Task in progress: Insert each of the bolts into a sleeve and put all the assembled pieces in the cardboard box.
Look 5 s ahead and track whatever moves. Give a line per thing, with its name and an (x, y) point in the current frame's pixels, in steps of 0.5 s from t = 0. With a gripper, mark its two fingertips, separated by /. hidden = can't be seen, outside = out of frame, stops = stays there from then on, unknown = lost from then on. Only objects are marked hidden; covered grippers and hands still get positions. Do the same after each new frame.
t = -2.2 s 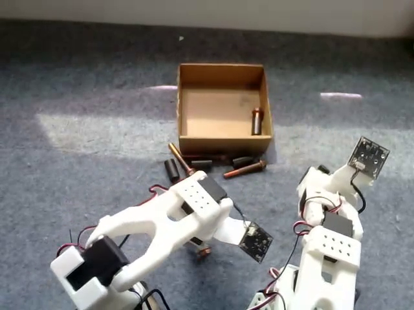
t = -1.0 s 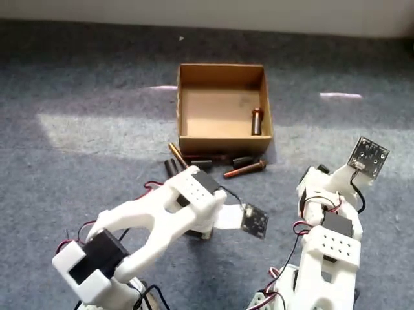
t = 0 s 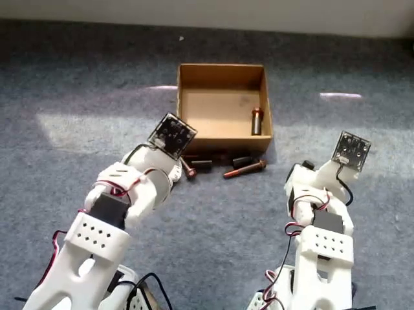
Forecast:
copper flange bolt: hidden hidden (146, 138) (158, 138) (173, 139) (191, 145) (203, 156) (206, 162) (208, 166) (215, 173) (226, 176)
black sleeve: (307, 168) (282, 165) (256, 161) (238, 167) (223, 174) (214, 178) (214, 179) (213, 181) (216, 180) (219, 179) (227, 177)
left gripper: (166, 163)/(174, 167) (154, 149)/(163, 150) (141, 135)/(153, 133) (150, 132)/(162, 130) (164, 133)/(176, 130) (183, 139)/(195, 136) (195, 149)/(208, 148) (198, 154)/(210, 153) (200, 156)/(213, 155) (202, 157)/(218, 159) (192, 154)/(206, 156)
right gripper: (301, 167)/(314, 170) (273, 163)/(288, 164) (245, 158)/(263, 158) (228, 165)/(244, 161) (213, 174)/(228, 166) (205, 179)/(218, 169) (205, 180)/(218, 170) (205, 181)/(217, 171) (207, 181)/(220, 170) (211, 180)/(224, 169) (218, 177)/(233, 166)

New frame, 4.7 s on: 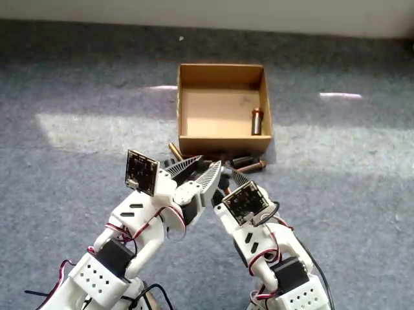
copper flange bolt: (219, 177) (231, 175) (238, 176) (243, 181) (248, 151) (247, 113) (244, 115) (242, 121) stops
black sleeve: (221, 179) (232, 175) (238, 176) (242, 181) (248, 152) (247, 115) (244, 117) (242, 123) stops
left gripper: (202, 156)/(221, 161) (184, 152)/(197, 153) (153, 152)/(158, 152) (129, 157)/(132, 157) (124, 160)/(127, 160) (124, 160)/(127, 160) (124, 160)/(127, 160) (124, 160)/(127, 160) (124, 160)/(127, 160) (106, 156)/(110, 156) (100, 156)/(104, 156)
right gripper: (212, 180)/(225, 169) (222, 174)/(239, 164) (228, 174)/(246, 166) (234, 181)/(250, 174) (240, 152)/(255, 148) (240, 114)/(254, 111) (236, 116)/(250, 113) (235, 121)/(249, 119) (237, 125)/(255, 121) (214, 148)/(231, 143) (180, 162)/(196, 156)

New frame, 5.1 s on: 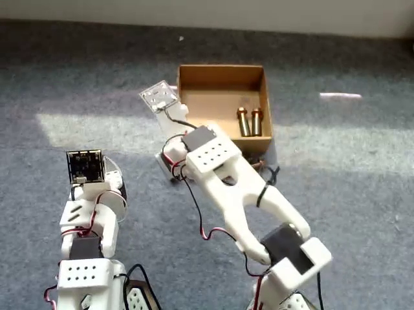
black sleeve: hidden hidden hidden hidden hidden hidden (266, 177) (298, 167) (319, 166) (341, 173) (345, 174)
left gripper: (100, 156)/(103, 156) (100, 156)/(103, 156) (100, 156)/(103, 156) (100, 156)/(103, 156) (100, 156)/(103, 156) (102, 156)/(105, 156) (106, 154)/(110, 154) (126, 152)/(132, 154) (182, 158)/(191, 165) (220, 158)/(231, 171) (240, 165)/(249, 180)
right gripper: (170, 165)/(186, 158) (165, 170)/(180, 164) (166, 171)/(179, 166) (172, 171)/(184, 167) (199, 175)/(210, 170) (225, 181)/(239, 178) (259, 177)/(274, 177) (290, 165)/(308, 168) (311, 162)/(329, 168) (333, 167)/(350, 176) (336, 168)/(354, 178)

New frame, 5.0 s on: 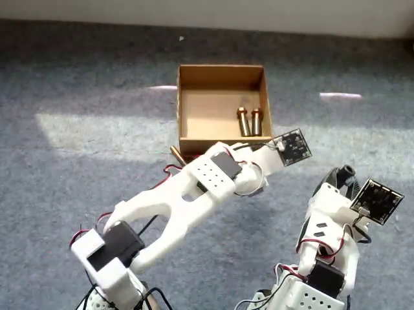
black sleeve: (345, 174) (345, 174) (345, 174) (345, 174) (345, 174) (345, 174) (345, 174) (345, 174) (342, 174) (331, 173) (319, 172)
left gripper: (239, 165)/(248, 180) (245, 164)/(252, 179) (246, 163)/(252, 178) (247, 163)/(252, 177) (247, 163)/(252, 177) (248, 162)/(253, 177) (251, 159)/(257, 173) (253, 161)/(257, 173) (252, 161)/(255, 169) (243, 154)/(249, 160) (235, 146)/(242, 151)
right gripper: (336, 168)/(354, 178) (336, 168)/(354, 178) (336, 168)/(354, 178) (336, 168)/(354, 178) (336, 168)/(354, 178) (336, 168)/(354, 178) (336, 168)/(354, 178) (336, 168)/(354, 178) (333, 168)/(352, 177) (322, 167)/(340, 175) (311, 166)/(329, 173)

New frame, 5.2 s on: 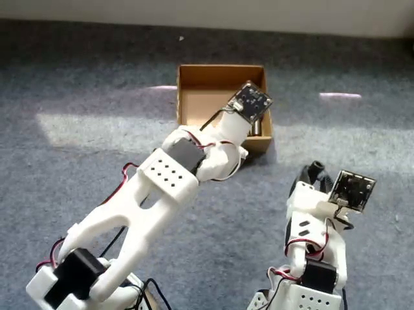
black sleeve: (314, 171) (292, 177) (258, 179) (226, 183) (222, 167) (222, 167) (222, 160) (222, 160) (222, 160) (223, 160) (227, 159)
copper flange bolt: hidden hidden (224, 139) (218, 127) (191, 121) (213, 136) (213, 137) (213, 137) (213, 135) (215, 135) (225, 141)
left gripper: (232, 143)/(239, 148) (230, 134)/(238, 139) (225, 127)/(237, 131) (215, 116)/(228, 121) (186, 111)/(202, 110) (201, 123)/(216, 122) (201, 125)/(216, 125) (201, 125)/(216, 125) (200, 123)/(216, 122) (203, 123)/(219, 122) (218, 129)/(231, 130)
right gripper: (306, 166)/(324, 172) (284, 172)/(303, 178) (249, 176)/(268, 176) (217, 183)/(235, 178) (212, 166)/(231, 158) (212, 167)/(229, 157) (213, 163)/(230, 150) (213, 163)/(230, 150) (213, 163)/(230, 150) (214, 163)/(231, 150) (219, 161)/(235, 149)

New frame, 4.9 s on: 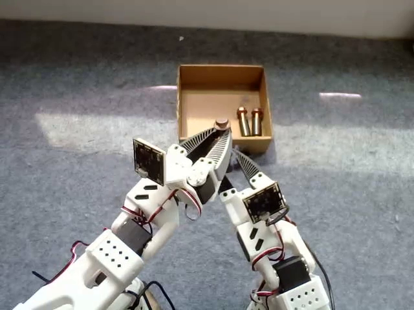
black sleeve: (226, 160) (231, 157) (238, 153) (252, 152) (266, 157) (266, 158) (274, 160) (275, 174) (263, 134) (251, 129) (242, 125)
copper flange bolt: (224, 140) (230, 146) (237, 151) (252, 152) (266, 156) (266, 157) (274, 159) (275, 172) (263, 132) (251, 126) (241, 121)
left gripper: (217, 128)/(230, 129) (222, 134)/(236, 138) (227, 140)/(241, 146) (230, 142)/(244, 150) (218, 140)/(229, 146) (165, 129)/(169, 131) (138, 140)/(142, 141) (136, 169)/(140, 170) (129, 168)/(132, 169) stops
right gripper: (218, 162)/(234, 150) (223, 157)/(240, 147) (230, 152)/(247, 143) (243, 146)/(263, 142) (258, 149)/(276, 146) (258, 150)/(277, 148) (265, 150)/(284, 149) (267, 169)/(284, 168) (254, 132)/(270, 130) (245, 127)/(259, 124) (237, 123)/(250, 120)

